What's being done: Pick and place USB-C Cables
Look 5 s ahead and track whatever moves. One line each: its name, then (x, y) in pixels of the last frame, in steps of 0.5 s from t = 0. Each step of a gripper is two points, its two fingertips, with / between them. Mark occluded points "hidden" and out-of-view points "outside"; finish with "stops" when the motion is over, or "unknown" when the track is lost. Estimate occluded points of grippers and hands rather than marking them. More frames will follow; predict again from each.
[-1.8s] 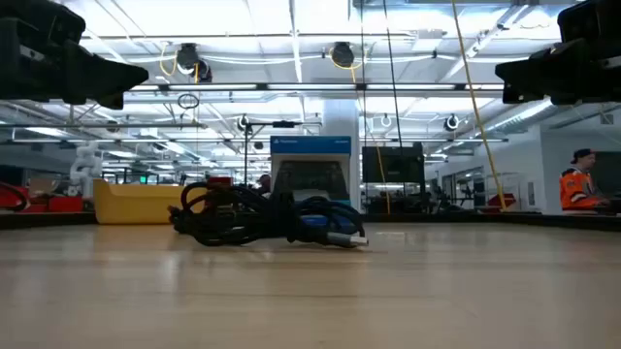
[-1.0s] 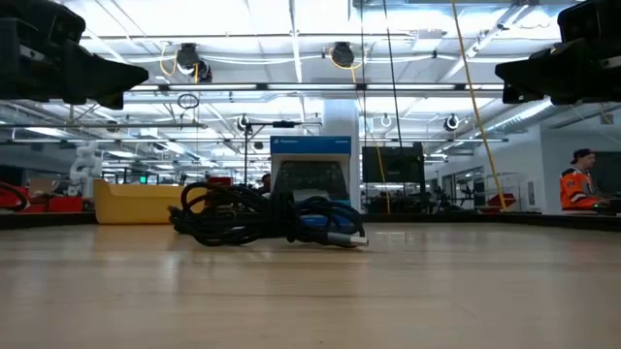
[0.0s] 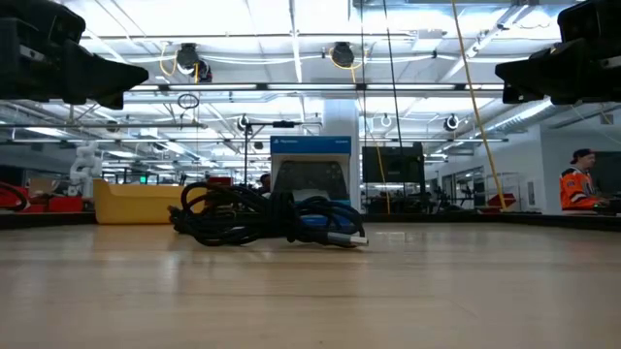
robot's left gripper: (146, 74)/(143, 73) (146, 74)/(143, 73) (146, 74)/(143, 73) (146, 74)/(143, 73) (146, 74)/(143, 73) (146, 74)/(143, 73) (146, 74)/(143, 72) (145, 63)/(143, 61) outside outside outside
robot's right gripper: (497, 96)/(497, 96) (497, 96)/(497, 96) (497, 96)/(497, 96) (497, 79)/(497, 79) outside outside outside stops

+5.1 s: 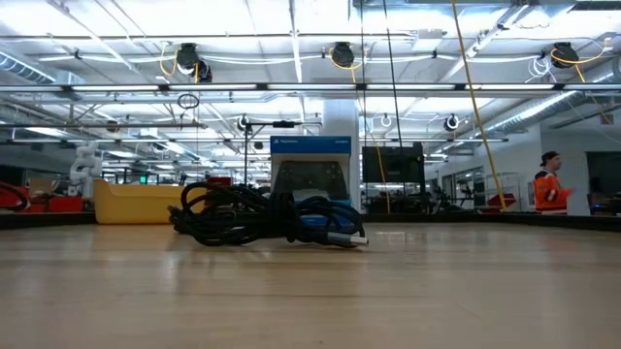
robot's right gripper: outside outside outside outside (422, 17)/(422, 17) (406, 74)/(406, 74) (354, 131)/(354, 131) (313, 171)/(313, 171) (306, 201)/(302, 202) (314, 241)/(309, 237) (324, 224)/(324, 224)

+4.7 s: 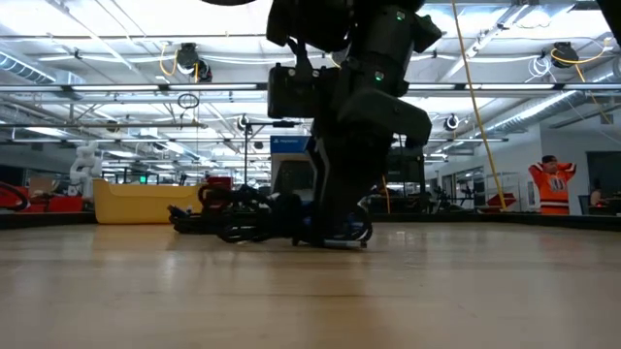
coiled black USB cable with silver plug: (285, 217) hidden hidden hidden hidden (471, 0) hidden hidden hidden (361, 0) (347, 1)
robot's right gripper: (317, 247)/(314, 244) (329, 185)/(329, 185) (376, 45)/(376, 46) outside outside outside outside outside outside outside (315, 1)/(315, 2)

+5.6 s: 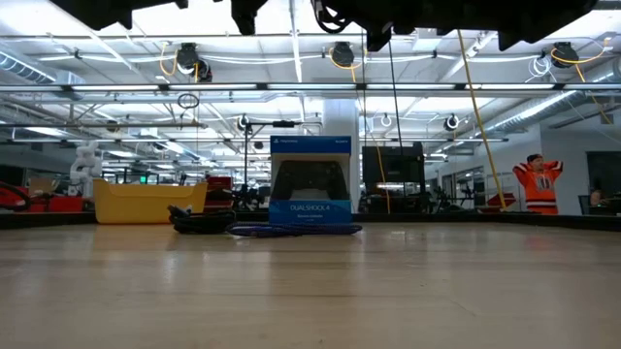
coiled black USB cable with silver plug: (330, 2) (330, 2) (330, 2) (330, 2) (320, 2) (263, 1) (179, 0) (151, 1) (127, 2) (161, 28) (170, 55)
robot's left gripper: outside outside outside outside outside outside outside outside outside (194, 3)/(194, 2) (197, 51)/(198, 51)
robot's right gripper: (315, 6)/(314, 6) (315, 7)/(314, 8) (315, 8)/(314, 8) (315, 5)/(315, 6) outside/(313, 10) outside/(335, 15) outside/(381, 16) (403, 21)/(394, 32) (406, 30)/(397, 40) stops

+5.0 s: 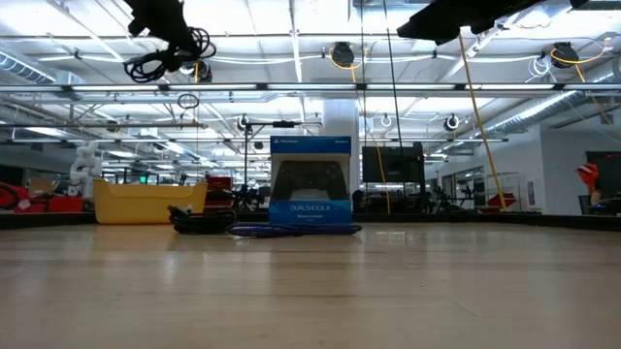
coiled black USB cable with silver plug: (170, 55) (149, 84) (129, 112) (148, 138) (160, 161) (154, 188) (151, 200) (150, 205) stops
robot's left gripper: (197, 51)/(198, 51) (168, 93)/(169, 93) (153, 115)/(154, 115) (167, 140)/(168, 140) (178, 159)/(179, 160) (174, 188)/(175, 189) (164, 201)/(165, 201) (164, 203)/(167, 205) (167, 189)/(174, 194) (160, 148)/(165, 151) (140, 91)/(145, 91)

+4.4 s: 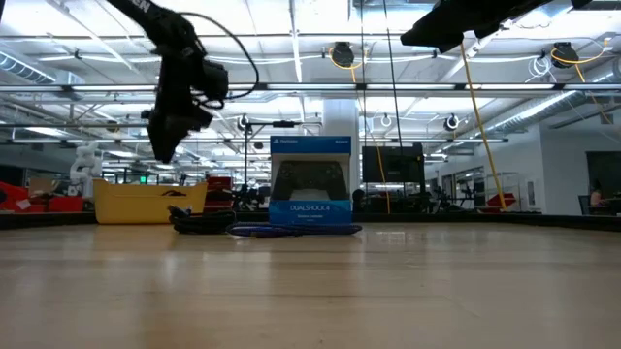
robot's left gripper: (161, 159)/(167, 163) (149, 98)/(153, 98) (132, 83)/(135, 82) (138, 59)/(134, 51) outside outside outside outside (206, 9)/(205, 9) (198, 69)/(191, 64) (202, 117)/(192, 113)
robot's right gripper: (410, 37)/(400, 47) (410, 37)/(400, 47) (407, 30)/(397, 41) (407, 30)/(397, 41) (406, 29)/(397, 41) (401, 15)/(393, 29) (394, 17)/(392, 22) (393, 20)/(393, 21) (397, 32)/(397, 32) (401, 41)/(401, 42) (401, 41)/(400, 41)

